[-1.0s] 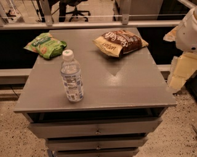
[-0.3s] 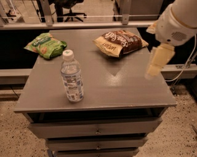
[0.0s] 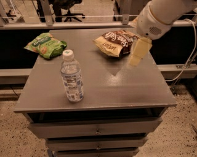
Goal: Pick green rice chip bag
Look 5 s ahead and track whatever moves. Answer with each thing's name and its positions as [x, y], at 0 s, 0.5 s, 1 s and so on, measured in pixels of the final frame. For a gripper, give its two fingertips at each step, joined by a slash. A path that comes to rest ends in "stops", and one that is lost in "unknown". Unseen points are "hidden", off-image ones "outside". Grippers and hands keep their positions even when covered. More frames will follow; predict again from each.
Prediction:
green rice chip bag: [46, 46] [46, 46] [46, 46] [46, 46] [46, 46] [46, 46] [46, 46] [46, 46] [46, 46] [46, 44] [50, 39]
robot gripper: [130, 67]/[131, 24] [105, 58]/[111, 19] [98, 57]/[104, 18] [79, 54]/[87, 20] [61, 51]/[70, 23] [46, 51]/[57, 26] [38, 54]/[50, 32] [40, 55]/[51, 32] [40, 56]/[51, 32] [43, 54]/[49, 40] [50, 47]/[54, 38]

